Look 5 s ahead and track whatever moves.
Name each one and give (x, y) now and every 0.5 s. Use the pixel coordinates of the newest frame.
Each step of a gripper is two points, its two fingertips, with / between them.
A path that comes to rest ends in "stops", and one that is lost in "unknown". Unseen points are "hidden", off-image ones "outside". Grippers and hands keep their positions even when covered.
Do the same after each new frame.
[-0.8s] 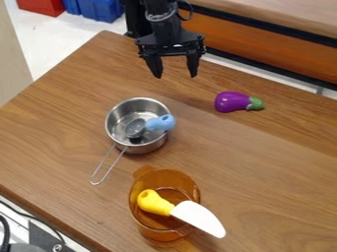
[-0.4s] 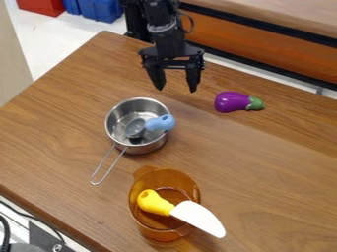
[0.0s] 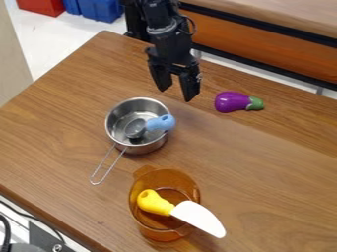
orange translucent pot: (165, 204) (165, 204) (165, 204) (165, 204) (166, 204) (170, 202) (188, 187) (207, 151) (237, 123) (242, 128) (248, 132)
toy knife with yellow handle: (182, 213) (182, 213) (182, 213) (182, 213) (183, 212) (189, 209) (210, 183) (229, 142) (254, 114) (258, 118) (264, 122)
black robot gripper: (164, 90)/(190, 100) (192, 110)/(206, 131) (190, 135)/(192, 157) (187, 160)/(177, 184) (187, 180)/(178, 197) (187, 193)/(183, 202) (192, 173)/(190, 178) (203, 134)/(204, 139) (225, 112)/(228, 117) (231, 116)/(234, 122) (235, 120)/(239, 125)

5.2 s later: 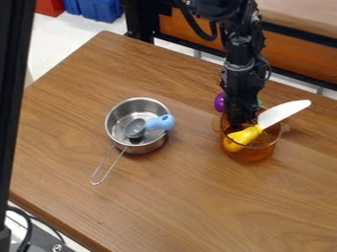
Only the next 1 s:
black robot gripper: (237, 121)/(241, 127) (229, 113)/(241, 126) (216, 87)/(238, 105)

